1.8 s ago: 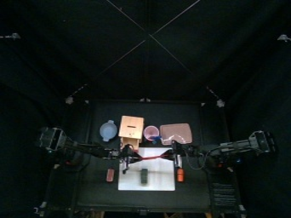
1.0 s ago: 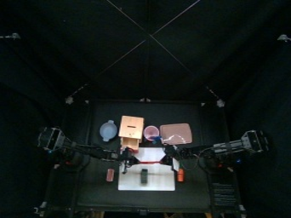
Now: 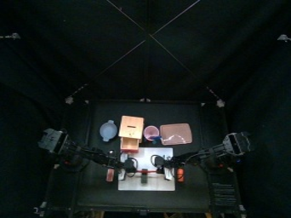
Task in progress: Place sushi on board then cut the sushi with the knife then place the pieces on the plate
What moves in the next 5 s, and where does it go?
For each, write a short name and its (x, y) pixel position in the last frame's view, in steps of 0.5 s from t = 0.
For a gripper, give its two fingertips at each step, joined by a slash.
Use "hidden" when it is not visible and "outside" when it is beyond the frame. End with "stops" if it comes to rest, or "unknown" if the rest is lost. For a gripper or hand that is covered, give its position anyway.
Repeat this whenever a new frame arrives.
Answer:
dark green sushi piece: (145, 171) (145, 171) (145, 168) (145, 166) stops
dark green sushi piece: (144, 175) (144, 175) (144, 174) (145, 174) (145, 174) (145, 174) (145, 173) (145, 172) (145, 169) stops

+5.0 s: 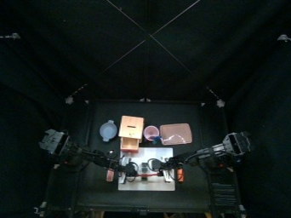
red knife: (147, 175) (147, 175) (147, 176) (147, 176) (147, 175) (147, 171) (146, 169) (146, 170) (146, 171) (146, 170) (146, 167)
left gripper: (138, 174)/(138, 176) (138, 175)/(138, 177) (138, 175)/(138, 177) (139, 176)/(139, 177) (138, 174)/(138, 176) (138, 170)/(138, 172) (137, 169)/(137, 171) (137, 169)/(137, 171) (138, 170)/(138, 172) (138, 170)/(138, 171) (138, 166)/(138, 168)
right gripper: (157, 173)/(157, 175) (157, 174)/(157, 176) (156, 174)/(156, 176) (156, 175)/(156, 177) (157, 174)/(157, 176) (157, 170)/(157, 172) (156, 168)/(156, 170) (156, 168)/(156, 170) (155, 169)/(155, 171) (155, 169)/(155, 171) (155, 166)/(155, 167)

